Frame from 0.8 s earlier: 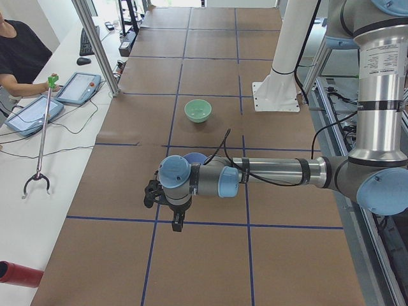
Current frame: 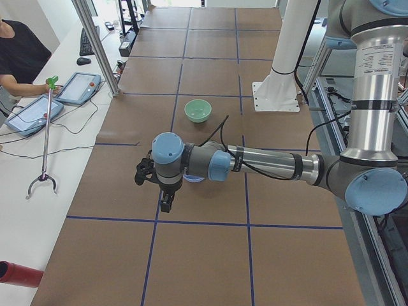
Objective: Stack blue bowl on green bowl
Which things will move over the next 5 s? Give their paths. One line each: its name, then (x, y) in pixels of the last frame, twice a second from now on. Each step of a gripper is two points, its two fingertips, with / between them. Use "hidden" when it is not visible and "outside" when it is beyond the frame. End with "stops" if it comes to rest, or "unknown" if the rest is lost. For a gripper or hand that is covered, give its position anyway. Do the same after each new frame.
blue bowl: (194, 168) (194, 168) (194, 168) (194, 168) (194, 166) (192, 149) (190, 133) (190, 119) (193, 110) (196, 101) (197, 100)
robot gripper: (164, 212)/(167, 205) (176, 202)/(178, 195) (187, 192)/(188, 185) (192, 188)/(193, 182) (195, 184)/(195, 180) (192, 165)/(192, 162) (189, 147)/(189, 144) (189, 132)/(189, 129) (194, 123)/(194, 120) (199, 114)/(199, 112) (201, 112)/(201, 109)

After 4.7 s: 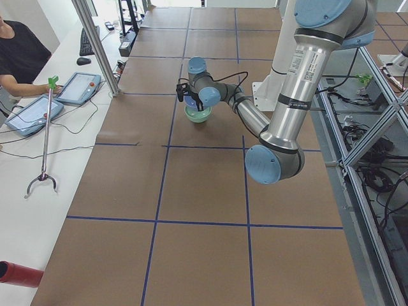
blue bowl: (197, 98) (197, 102) (198, 106) stops
robot gripper: (201, 110)/(201, 108) (201, 113)/(201, 110) (201, 116)/(201, 111) (193, 116)/(193, 112) (173, 125)/(174, 120) (156, 157)/(159, 152) (158, 209)/(161, 202) (167, 222)/(169, 215) (176, 230)/(177, 223) (182, 235)/(182, 228) (182, 235)/(182, 228)

